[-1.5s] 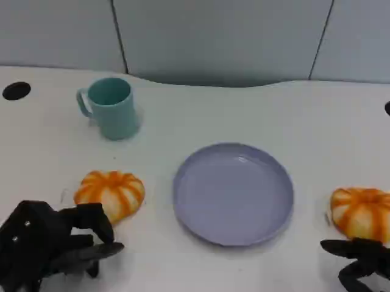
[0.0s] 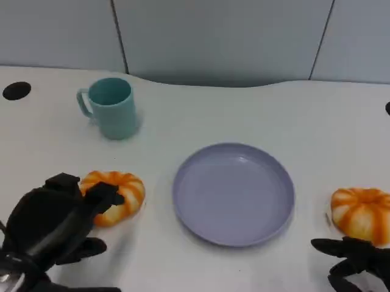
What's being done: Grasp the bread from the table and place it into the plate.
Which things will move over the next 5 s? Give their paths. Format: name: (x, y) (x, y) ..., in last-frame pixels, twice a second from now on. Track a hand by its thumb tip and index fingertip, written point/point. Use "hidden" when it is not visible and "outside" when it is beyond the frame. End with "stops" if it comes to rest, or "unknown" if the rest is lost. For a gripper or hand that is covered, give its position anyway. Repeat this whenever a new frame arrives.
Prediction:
orange striped bread roll: (110, 197) (110, 197) (110, 197) (110, 197) (110, 196) (114, 190) (118, 183) (120, 181) (124, 179) (129, 178) (146, 172)
left robot hand: (105, 246)/(122, 200) (112, 249)/(138, 177) (113, 238)/(136, 165) (110, 230)/(127, 166) (108, 229)/(125, 169) (109, 223)/(128, 164) (112, 213)/(130, 160) (116, 210)/(131, 160) (123, 207)/(132, 162) (130, 205)/(134, 165) (148, 200)/(150, 159)
right robot hand: (329, 277)/(311, 243) (330, 278)/(312, 244) (330, 279)/(313, 244) (331, 279)/(314, 245) (333, 278)/(315, 244) (334, 279)/(315, 243) (336, 280)/(316, 242) (337, 280)/(318, 241) stops

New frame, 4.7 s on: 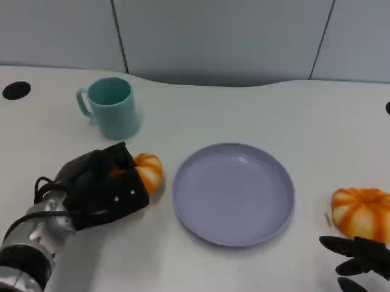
orange striped bread roll: (130, 178) (157, 168) (183, 158) (211, 161) (231, 180) (239, 183) (243, 178) stops
left robot hand: (133, 204)/(134, 165) (157, 197)/(160, 154) (182, 190)/(186, 143) (203, 190)/(216, 147) (211, 204)/(241, 171) (205, 210)/(249, 176) (199, 198)/(251, 159) (181, 192)/(233, 146) (146, 211)/(180, 168) (121, 228)/(124, 205) (116, 239)/(107, 228)
right robot hand: (338, 279)/(320, 240) (337, 280)/(319, 241) (336, 281)/(319, 242) (333, 284)/(316, 245) (329, 287)/(311, 249) (327, 287)/(309, 249) (326, 288)/(309, 250) (326, 289)/(309, 250) (327, 287)/(310, 248) (328, 286)/(311, 247) (333, 280)/(317, 243)

